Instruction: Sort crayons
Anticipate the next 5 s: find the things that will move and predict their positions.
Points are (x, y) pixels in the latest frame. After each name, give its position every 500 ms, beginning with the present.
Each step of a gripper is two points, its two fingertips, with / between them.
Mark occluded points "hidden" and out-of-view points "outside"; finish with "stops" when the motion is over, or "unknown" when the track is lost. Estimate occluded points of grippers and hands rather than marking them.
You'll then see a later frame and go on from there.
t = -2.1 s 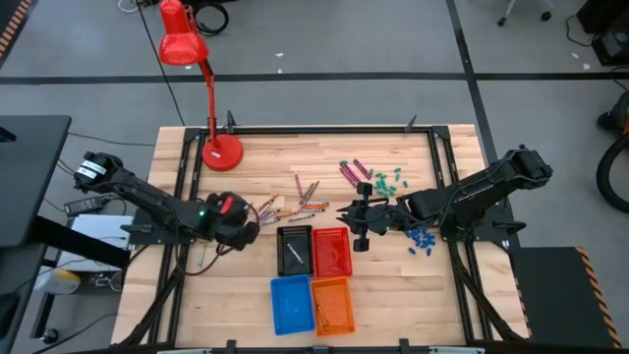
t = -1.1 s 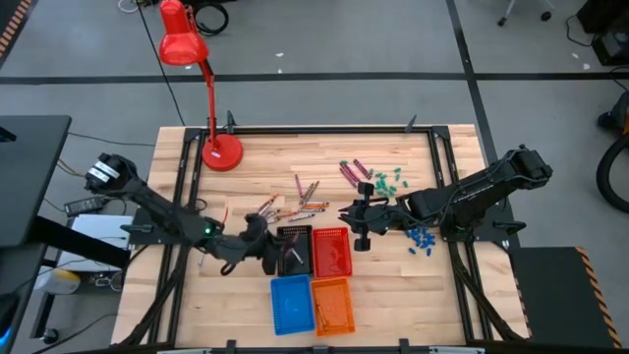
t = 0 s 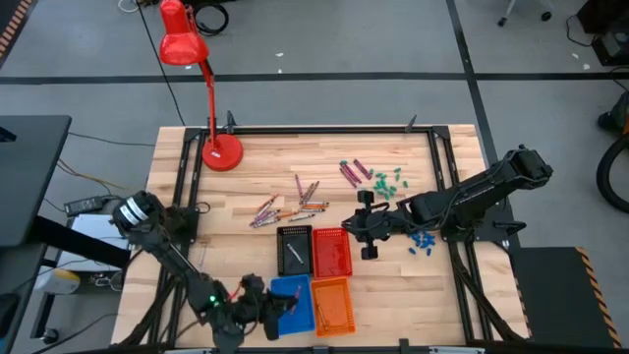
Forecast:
pink crayon: (296, 300) (294, 300) (293, 299) (294, 299) (297, 299) (297, 300) hidden hidden (280, 310) stops
robot's left gripper: (297, 300)/(297, 301) (295, 299)/(295, 300) (300, 302)/(301, 302) (295, 298)/(296, 299) (298, 300)/(299, 301) (297, 298)/(300, 301) (289, 295)/(292, 298) (255, 258)/(258, 260) (243, 244)/(245, 247) (213, 246)/(216, 248) (198, 253)/(202, 254)
robot's right gripper: (343, 230)/(343, 224) (348, 243)/(347, 237) (351, 250)/(350, 243) (351, 250)/(350, 243) (351, 250)/(350, 243) (351, 250)/(350, 243) (351, 250)/(350, 243) (351, 250)/(350, 243) (348, 251)/(347, 245) (341, 236)/(340, 230) (328, 219)/(327, 212)

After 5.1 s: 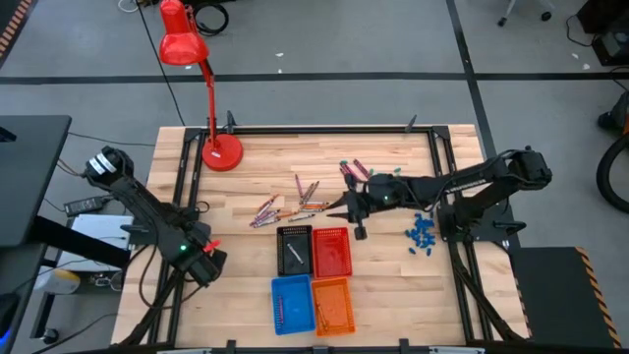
gray crayon: hidden hidden hidden hidden hidden hidden (290, 245) (297, 249) (296, 249) (299, 249) (302, 250)
robot's left gripper: (197, 253)/(203, 255) (197, 252)/(207, 255) (202, 255)/(207, 257) (206, 256)/(207, 257) (238, 254)/(239, 254) (276, 246)/(277, 246) (292, 243)/(293, 244) (297, 248)/(298, 249) (290, 246)/(295, 248) (272, 233)/(278, 238) (248, 226)/(253, 231)

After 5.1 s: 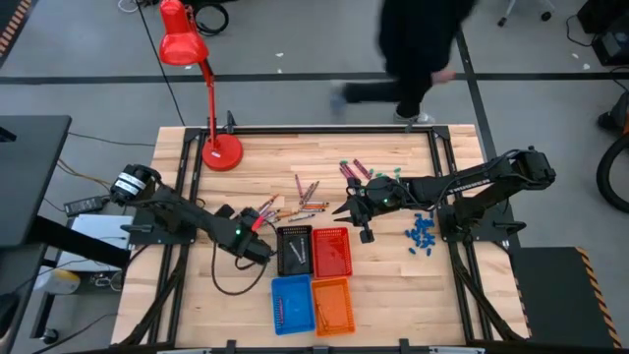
orange crayon: (268, 203) (268, 203) (268, 203) (268, 203) (268, 203) (268, 203) (268, 203) (270, 203) (270, 203) (282, 205) (296, 207)
robot's left gripper: (245, 223)/(250, 228) (257, 207)/(259, 210) (266, 199)/(268, 202) (262, 200)/(264, 203) (263, 201)/(265, 204) (266, 201)/(268, 204) (268, 202)/(269, 205) (265, 203)/(267, 206) (265, 206)/(265, 206) (273, 200)/(273, 201) (295, 207)/(295, 208)
robot's right gripper: (334, 221)/(332, 215) (334, 222)/(333, 216) (334, 218)/(332, 212) (328, 208)/(327, 202) (328, 208)/(327, 202) (328, 209)/(328, 203) (328, 209)/(328, 203) (328, 211)/(328, 205) (329, 211)/(328, 205) (330, 210)/(329, 204) (323, 209)/(322, 203)

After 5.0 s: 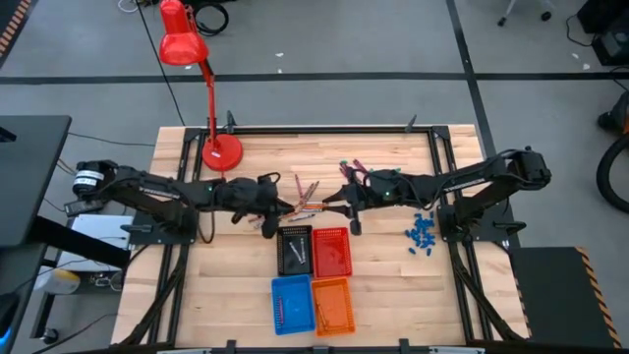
orange crayon: (296, 207) (303, 207) (310, 206) (309, 207) (308, 207) (308, 208) hidden hidden hidden hidden (327, 309)
robot's left gripper: (295, 207)/(295, 208) (302, 207)/(302, 208) (309, 207)/(309, 208) (311, 204)/(311, 205) (310, 199)/(311, 208) (295, 220)/(295, 232) (295, 231)/(293, 243) (277, 244)/(275, 256) (262, 251)/(259, 263) (260, 247)/(258, 259) (262, 241)/(260, 253)
robot's right gripper: (323, 209)/(322, 203) (313, 214)/(313, 202) (307, 209)/(307, 197) (307, 206)/(307, 197) (307, 198)/(307, 196) (309, 213)/(309, 211) (317, 253)/(318, 251) (315, 283)/(316, 281) (320, 304)/(322, 302) (327, 312)/(332, 309) (337, 269)/(344, 264)

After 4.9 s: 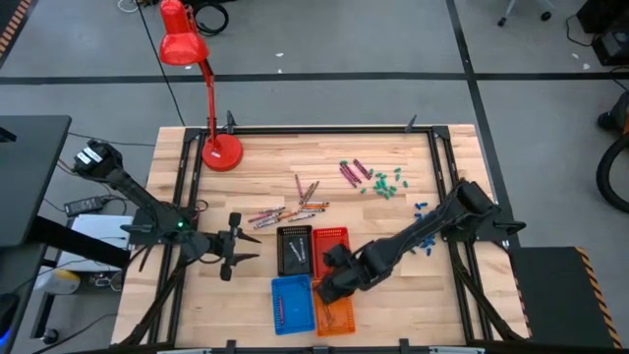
robot's left gripper: (262, 243)/(260, 255) (264, 231)/(264, 243) (263, 228)/(263, 239) (263, 228)/(263, 239) (263, 228)/(263, 239) (263, 228)/(263, 239) (263, 228)/(263, 239) (262, 228)/(262, 239) (262, 228)/(262, 239) (262, 217)/(264, 228) (262, 216)/(264, 227)
robot's right gripper: (333, 286)/(340, 281) (345, 212)/(350, 207) (349, 181)/(353, 177) (357, 171)/(362, 166) (364, 171)/(368, 165) (364, 173)/(367, 170) (363, 172)/(364, 171) (349, 173)/(350, 172) (327, 210)/(328, 209) (303, 246)/(305, 245) (286, 292)/(287, 291)

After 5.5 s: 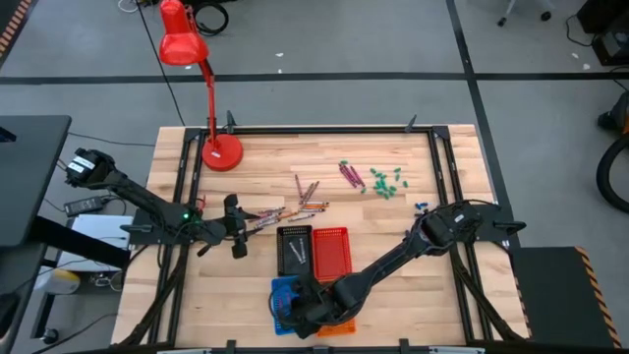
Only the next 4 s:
robot's right gripper: (291, 307)/(292, 306) (295, 305)/(301, 301) (314, 249)/(320, 244) (324, 210)/(327, 206) (339, 188)/(342, 185) (351, 179)/(353, 176) (357, 177)/(362, 172) (358, 180)/(362, 175) (360, 181)/(360, 181)

